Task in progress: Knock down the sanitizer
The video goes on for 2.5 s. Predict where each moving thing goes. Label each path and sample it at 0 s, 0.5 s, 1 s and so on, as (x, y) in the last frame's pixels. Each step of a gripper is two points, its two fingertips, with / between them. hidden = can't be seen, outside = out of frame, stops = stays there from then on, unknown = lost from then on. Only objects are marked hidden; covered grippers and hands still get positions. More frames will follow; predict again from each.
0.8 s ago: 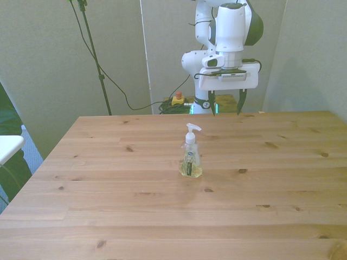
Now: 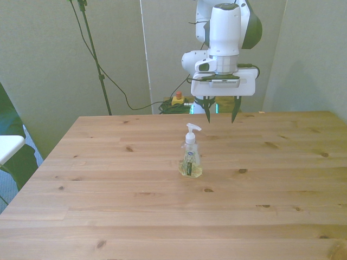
clear sanitizer pump bottle: (191, 156) (191, 156) (191, 156) (187, 174) (182, 201) (182, 201)
robot gripper: (209, 123)/(232, 123) (205, 132)/(218, 133) (199, 142)/(203, 143) (184, 154)/(185, 154) (175, 160)/(176, 160) (185, 155)/(187, 155)

